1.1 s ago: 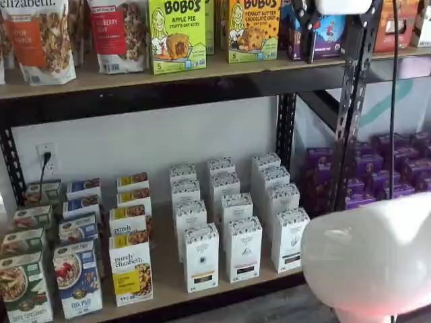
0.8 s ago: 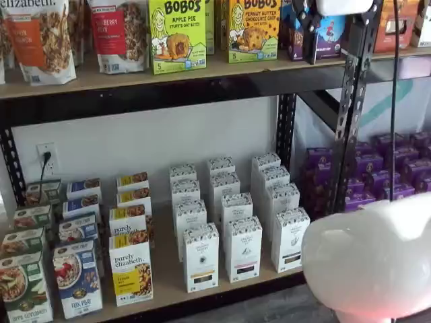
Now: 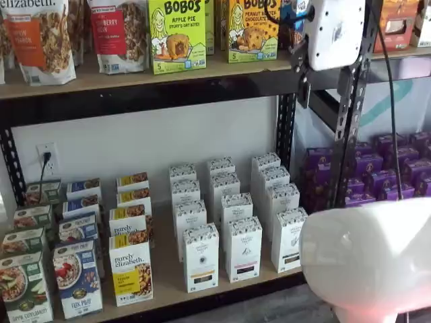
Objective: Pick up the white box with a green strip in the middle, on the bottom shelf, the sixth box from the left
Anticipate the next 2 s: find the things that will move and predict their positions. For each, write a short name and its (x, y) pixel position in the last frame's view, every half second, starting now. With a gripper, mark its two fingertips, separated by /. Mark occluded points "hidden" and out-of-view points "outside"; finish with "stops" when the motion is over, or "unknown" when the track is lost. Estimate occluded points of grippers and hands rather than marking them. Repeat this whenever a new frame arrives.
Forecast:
white robot gripper with black fingers: (304, 108)/(343, 102) (298, 143)/(335, 137) (291, 176)/(327, 169) (291, 208)/(323, 200) (290, 229)/(318, 221)

